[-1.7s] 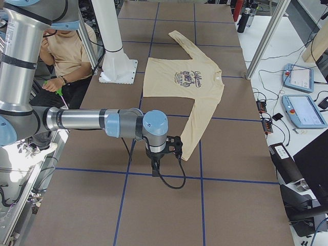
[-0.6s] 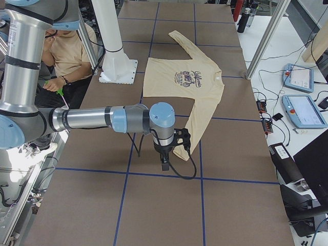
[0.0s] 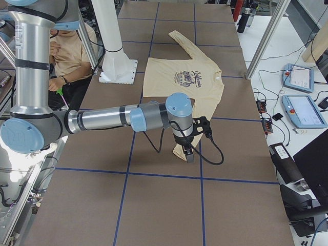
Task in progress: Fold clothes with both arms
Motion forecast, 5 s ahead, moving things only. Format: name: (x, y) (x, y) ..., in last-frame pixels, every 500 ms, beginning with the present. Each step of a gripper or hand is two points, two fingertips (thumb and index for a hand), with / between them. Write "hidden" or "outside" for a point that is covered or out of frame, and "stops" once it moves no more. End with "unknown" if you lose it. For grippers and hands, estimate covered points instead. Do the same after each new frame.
hand on the left: (56, 43)/(61, 47) outside outside outside outside outside outside outside outside outside (48, 78)/(44, 81)
robot's right gripper: (184, 143)/(189, 160) (188, 144)/(193, 160) (188, 145)/(191, 160) (186, 149)/(188, 163) (185, 150)/(187, 161) (185, 152)/(186, 161) (186, 154)/(187, 162) (186, 158)/(186, 160) (189, 150)/(189, 150) (199, 121)/(199, 122) (207, 85)/(207, 86)

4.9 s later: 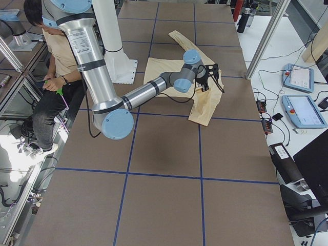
robot's left gripper: outside outside outside outside outside outside (197, 3)/(192, 6) (190, 14)/(186, 18) (182, 20)/(179, 24) (180, 25)/(178, 28) (179, 28)/(177, 31)
robot's right gripper: (207, 90)/(207, 90) (208, 62)/(208, 63) (206, 49)/(206, 49) (203, 46)/(203, 47) (204, 40)/(203, 45) (207, 41)/(205, 49) (211, 61)/(211, 71) (205, 90)/(208, 103) (190, 120)/(194, 135) (188, 124)/(192, 139) (188, 124)/(192, 140)

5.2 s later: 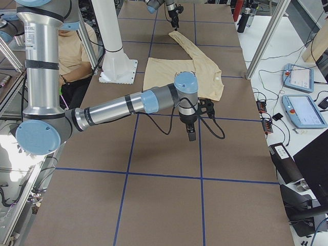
robot's left gripper: (178, 29)/(176, 32) (178, 30)/(176, 33) (177, 31)/(176, 33) (176, 32)/(175, 34) (176, 33)/(175, 34) (176, 32)/(175, 32) (179, 30)/(179, 30) (188, 30)/(188, 30) (200, 39)/(200, 39) (203, 62)/(203, 62) (200, 79)/(200, 79)

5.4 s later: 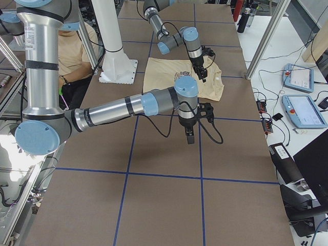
hand on the left: outside outside outside outside outside (53, 66)/(51, 74) (53, 65)/(51, 74) (52, 66)/(50, 75) (52, 75)/(47, 79) (53, 74)/(48, 79) (53, 72)/(50, 79)
robot's left gripper: (201, 80)/(204, 82) (197, 76)/(201, 81) (192, 65)/(192, 70) (184, 49)/(181, 53) (175, 45)/(172, 49) (163, 48)/(161, 53) (154, 53)/(153, 57) (150, 56)/(149, 59) stops
robot's right gripper: (187, 127)/(190, 142) (188, 124)/(191, 139) (189, 108)/(189, 122) (176, 89)/(174, 101) (162, 85)/(159, 96) (155, 84)/(152, 95) stops

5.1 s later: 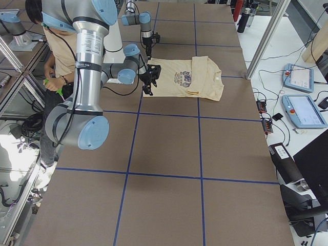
pale yellow long-sleeve shirt: (184, 78) (184, 78) (184, 78) (184, 78) (184, 78) (184, 78) (184, 78) (184, 78) (184, 78) (180, 76) (173, 73)
hand on the left: (53, 72)/(50, 79) (53, 76)/(49, 81) (53, 79)/(48, 83) (52, 62)/(51, 63) (52, 39)/(56, 38) (52, 57)/(55, 58) (52, 75)/(54, 78) (53, 93)/(53, 98) (54, 95)/(55, 100) stops
robot's left gripper: (150, 58)/(150, 61) (151, 58)/(150, 60) (150, 59)/(150, 60) (150, 59)/(150, 59) (150, 57)/(150, 57) (150, 57)/(150, 57) (150, 57)/(150, 57) (150, 57)/(150, 57) (150, 57)/(150, 57) (150, 57)/(150, 57) (149, 53)/(149, 53)
robot's right gripper: (155, 84)/(152, 95) (155, 84)/(152, 95) (155, 85)/(152, 95) (154, 84)/(151, 95) (151, 85)/(148, 95) (149, 87)/(147, 95) (147, 90)/(146, 96) (146, 93)/(145, 98) (146, 95)/(145, 98) (146, 95)/(146, 95) (147, 87)/(147, 88)

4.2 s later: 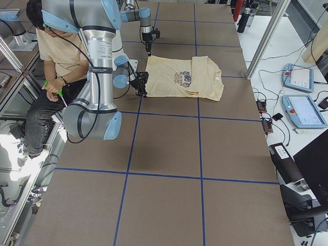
pale yellow long-sleeve shirt: (184, 78) (177, 75) (170, 72) (165, 70) (168, 73) (172, 75) (174, 77) stops
green-handled grabber stick: (63, 100) (63, 100) (63, 100) (64, 100) (63, 101) (63, 101) (60, 103) (56, 106) (56, 108) stops
hand on the right: (47, 83)/(43, 89) (48, 81)/(44, 88) (50, 80)/(46, 86) (51, 79)/(47, 86) (50, 79)/(47, 85) (50, 79)/(46, 85) (46, 81)/(42, 87) (40, 84)/(36, 89) (40, 88)/(37, 93) (40, 86)/(37, 95) (38, 86)/(34, 95)
robot's left gripper: (150, 57)/(150, 57) (150, 56)/(150, 56) (146, 48)/(146, 48) (137, 31)/(137, 32) (148, 39)/(148, 39) (165, 44)/(165, 44) (174, 45)/(174, 46) (184, 53)/(184, 53) (186, 56)/(186, 56) (187, 54)/(187, 56) (182, 47)/(180, 51)
robot's right gripper: (146, 95)/(146, 97) (147, 93)/(147, 94) (144, 79)/(143, 80) (127, 64)/(127, 65) (141, 66)/(141, 67) (160, 71)/(160, 72) (174, 74)/(174, 74) (185, 83)/(185, 83) (189, 89)/(189, 89) (191, 87)/(189, 91) (189, 80)/(188, 89)

